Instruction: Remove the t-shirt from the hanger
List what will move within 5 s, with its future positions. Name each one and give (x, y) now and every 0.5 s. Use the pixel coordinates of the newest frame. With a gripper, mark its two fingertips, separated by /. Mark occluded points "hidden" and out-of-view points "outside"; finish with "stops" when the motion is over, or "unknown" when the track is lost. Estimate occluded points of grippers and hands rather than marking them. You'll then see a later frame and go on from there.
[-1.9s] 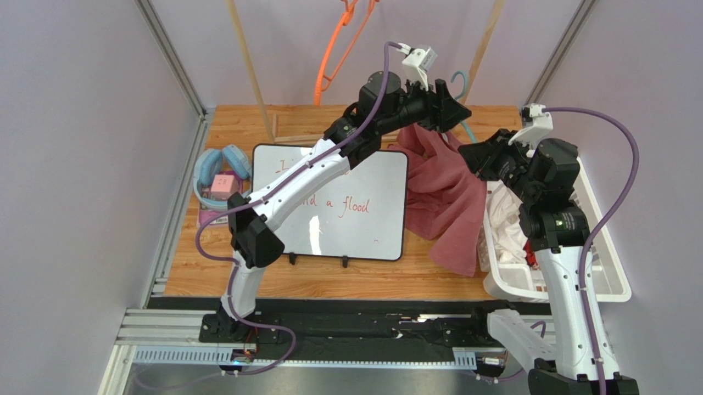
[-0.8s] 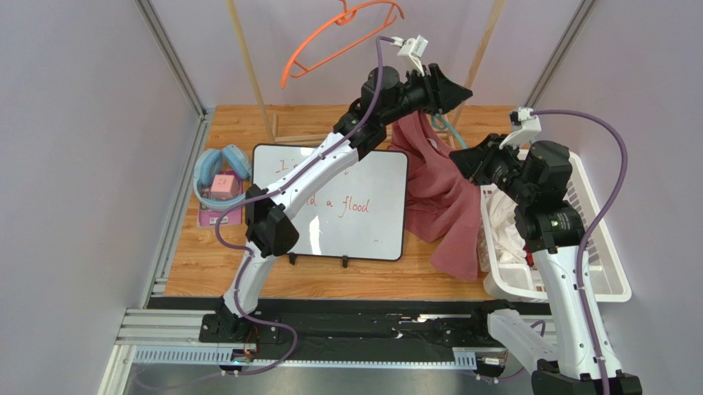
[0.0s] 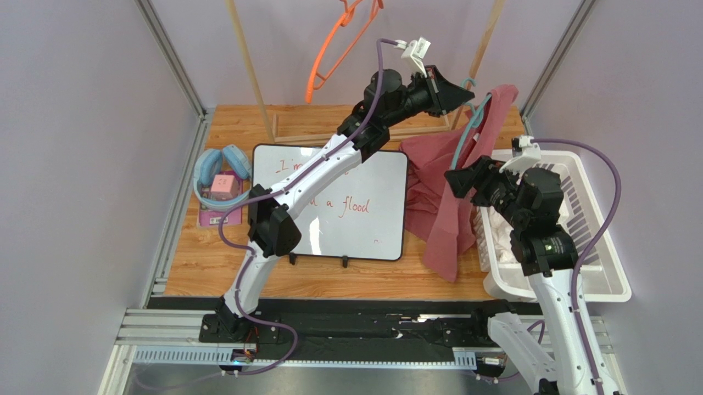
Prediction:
red t-shirt: (453, 182) (458, 176) (458, 174) (458, 178) (453, 182) (444, 192) (445, 175) (460, 142) (510, 93) (598, 121) (578, 151)
teal hanger: (472, 127) (470, 128) (465, 132) (455, 135) (432, 158) (394, 182) (375, 194) (330, 221) (317, 234) stops
robot's left gripper: (471, 92)/(471, 92) (468, 88)/(468, 88) (465, 83)/(465, 83) (457, 76)/(457, 76) (441, 97)/(441, 97) (400, 124)/(400, 124) (371, 148)/(371, 148) (317, 180)/(317, 180) (304, 197)/(304, 197) (310, 196)/(310, 196) (311, 198)/(311, 198)
robot's right gripper: (447, 173)/(467, 176) (432, 196)/(456, 198) (441, 200)/(442, 200) (445, 224)/(445, 224) (448, 215)/(448, 215) (453, 169)/(453, 169) (468, 133)/(468, 133) (483, 73)/(483, 73) outside outside outside

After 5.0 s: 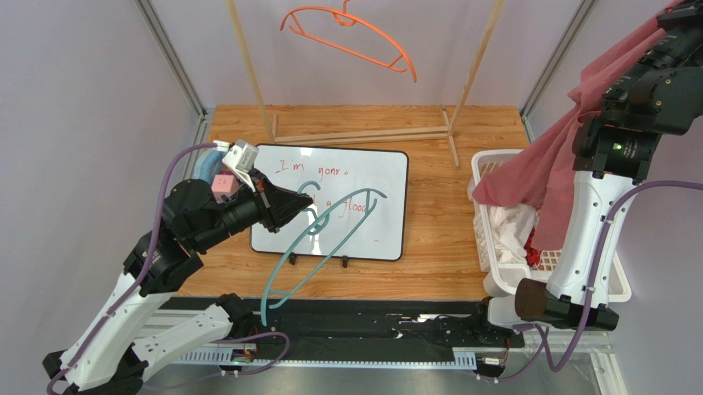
red t-shirt: (577, 154) (553, 211) (569, 223) (565, 225) (564, 231) (563, 231) (559, 228) stops
teal hanger: (317, 236) (324, 240) (325, 250) (329, 257) (329, 260) (329, 255) (323, 239) (313, 217) (306, 195) (300, 183) (302, 181)
robot's left gripper: (312, 198)/(312, 198) (319, 200)/(319, 200) (322, 210)/(322, 210) (327, 218)/(327, 218) (319, 222)/(319, 222) (324, 218)/(324, 218) (310, 203)/(310, 203) (279, 176)/(279, 176) (276, 157)/(276, 157) (271, 150)/(271, 150) (274, 147)/(274, 147)
robot's right gripper: outside outside (615, 153)/(615, 153) (530, 208)/(530, 208) (513, 224)/(514, 232) (524, 186)/(535, 218) (399, 185)/(431, 184) (312, 271)/(327, 232) (304, 268)/(322, 230) (307, 266)/(326, 227) (296, 262)/(312, 227)

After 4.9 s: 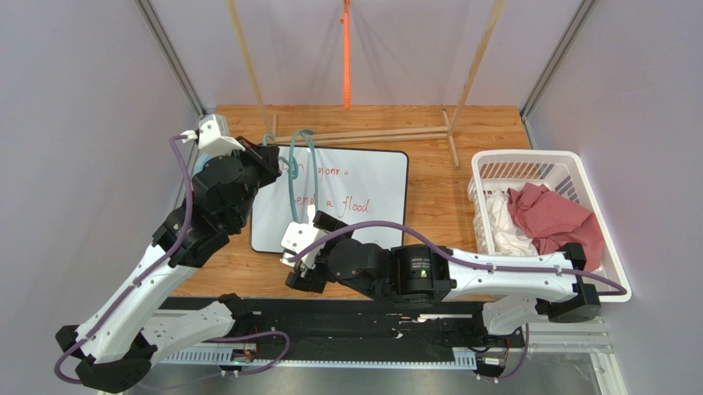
teal hanger: (302, 181) (303, 180) (297, 183) (295, 191) (308, 184) (348, 188) (419, 139) (439, 84) (457, 34) (460, 28) (462, 24)
robot's left gripper: (274, 147)/(274, 147) (273, 147)/(273, 147) (265, 152)/(265, 152) (249, 167)/(263, 154) (196, 183)/(207, 181) (191, 196)/(204, 194) (209, 193)/(223, 192) (239, 199)/(252, 198) (263, 210)/(275, 209) stops
robot's right gripper: (297, 265)/(313, 229) (293, 244)/(311, 219) (309, 223)/(312, 220) (318, 230)/(321, 227) (343, 217)/(346, 214) (382, 220)/(384, 219) (441, 168)/(443, 168) (458, 109)/(459, 110) (475, 58)/(476, 60) (474, 50)/(474, 52) (472, 48)/(472, 51)

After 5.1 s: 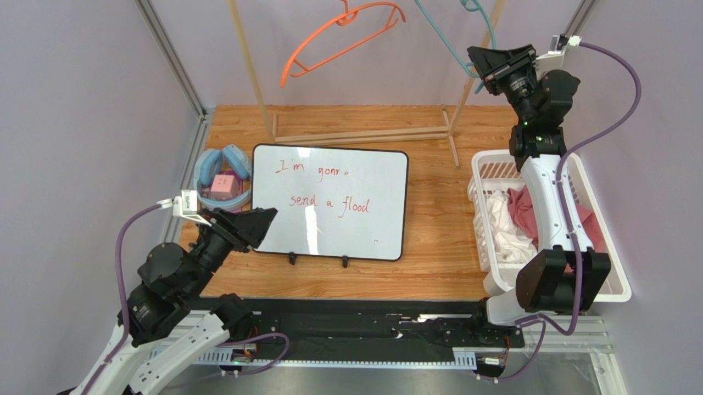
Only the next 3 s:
teal hanger: (462, 24) (467, 33) (474, 36) stops
robot's left gripper: (264, 208)/(275, 208) (276, 209)/(288, 208) (282, 211)/(293, 210) (315, 229)/(326, 229) (326, 264)/(330, 270) stops
robot's right gripper: (472, 49)/(472, 51) (475, 62)/(488, 72) (483, 90)/(513, 100) (390, 195)/(421, 189) (384, 261)/(399, 256) (398, 247)/(412, 251) (400, 251)/(413, 254)

